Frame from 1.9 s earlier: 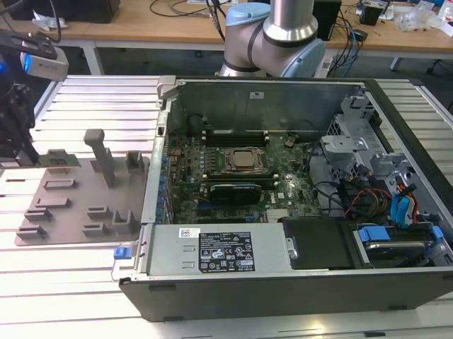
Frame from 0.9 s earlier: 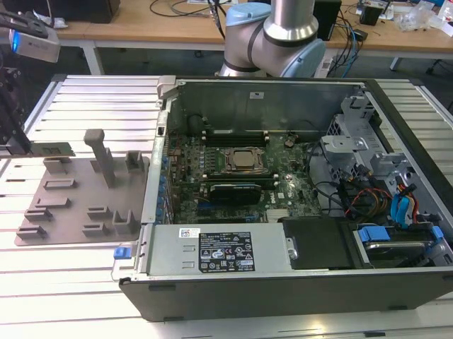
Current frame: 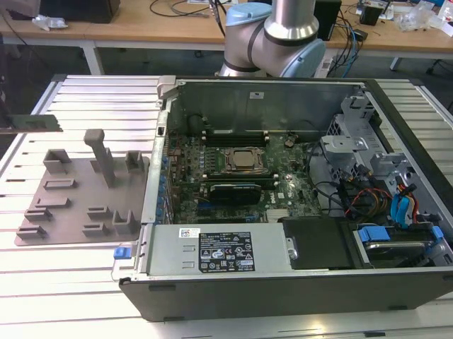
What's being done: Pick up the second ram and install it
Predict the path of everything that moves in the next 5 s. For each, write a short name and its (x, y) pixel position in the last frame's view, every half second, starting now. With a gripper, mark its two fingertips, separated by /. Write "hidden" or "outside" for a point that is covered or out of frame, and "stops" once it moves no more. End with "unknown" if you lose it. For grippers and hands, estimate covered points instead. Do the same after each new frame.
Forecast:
green RAM stick: (4, 124) (4, 120) (3, 116) (25, 115) (46, 115) (68, 115) (84, 114) (101, 114) (120, 113) (144, 112) (164, 110)
gripper: (14, 123)/(13, 124) (10, 114)/(9, 116) (14, 114)/(13, 116) (31, 114)/(30, 116) (57, 114)/(57, 116) (77, 113)/(76, 115) (92, 113)/(91, 115) (107, 113)/(106, 114) (129, 112)/(128, 114) (148, 111)/(148, 112) (166, 110)/(166, 111)

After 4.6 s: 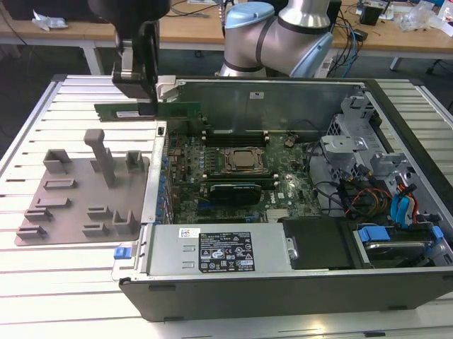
green RAM stick: (149, 112) (167, 110) (187, 107) (207, 104) (219, 102) (235, 98) (251, 99) (262, 108) (266, 114) (267, 120) (267, 120)
gripper: (150, 111)/(150, 112) (170, 109)/(169, 111) (190, 107)/(190, 108) (208, 104)/(208, 105) (220, 102)/(220, 103) (233, 98)/(234, 99) (253, 97)/(253, 99) (264, 108)/(265, 109) (266, 116)/(266, 117) (266, 120)/(267, 121) (266, 120)/(267, 121)

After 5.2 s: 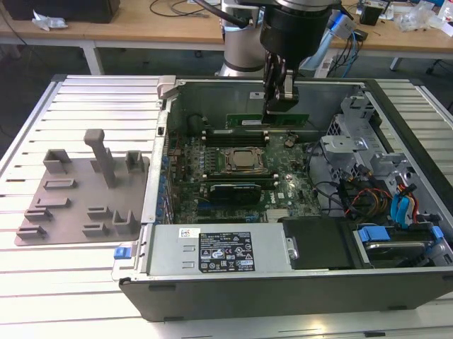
green RAM stick: (267, 120) (267, 121) (266, 124) (265, 130) (264, 137) (263, 142) (262, 147) (261, 151) (260, 155) (260, 160) (259, 164)
gripper: (266, 120)/(267, 121) (266, 120)/(267, 122) (266, 124)/(266, 125) (264, 132)/(264, 133) (263, 137)/(264, 138) (262, 142)/(263, 143) (261, 147)/(262, 148) (261, 150)/(261, 152) (260, 156)/(260, 157) (259, 160)/(259, 162) (258, 165)/(258, 166)

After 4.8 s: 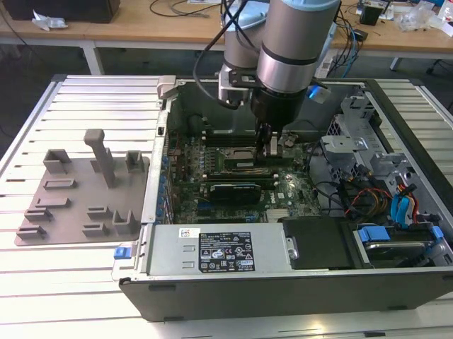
green RAM stick: (259, 163) (258, 166) (257, 169) (251, 170) (246, 172) (243, 172) stops
gripper: (258, 163)/(258, 165) (257, 167)/(258, 169) (257, 171)/(257, 172) (253, 174)/(253, 175) (243, 173)/(244, 174) stops

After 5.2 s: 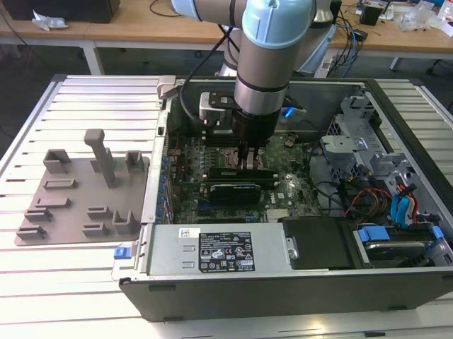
gripper: (241, 175)/(241, 176) (241, 176)/(241, 177) (241, 176)/(241, 177) (241, 176)/(241, 177) (241, 176)/(241, 178) (241, 175)/(241, 177) (241, 173)/(241, 179) (242, 161)/(242, 165) (242, 158)/(242, 158) (244, 158)/(244, 158) (255, 159)/(255, 159)

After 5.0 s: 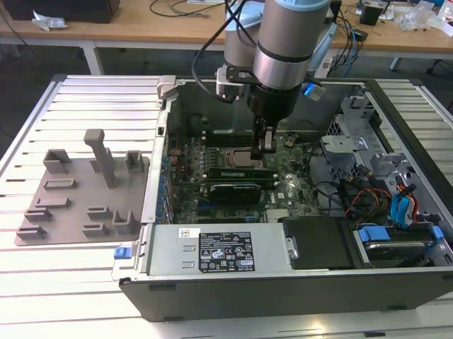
gripper: (255, 159)/(255, 159) (255, 159)/(255, 159) (262, 165)/(262, 165) (267, 171)/(267, 172) (267, 173)/(267, 173) (259, 171)/(259, 171) (232, 172)/(232, 172) (222, 173)/(222, 173) stops

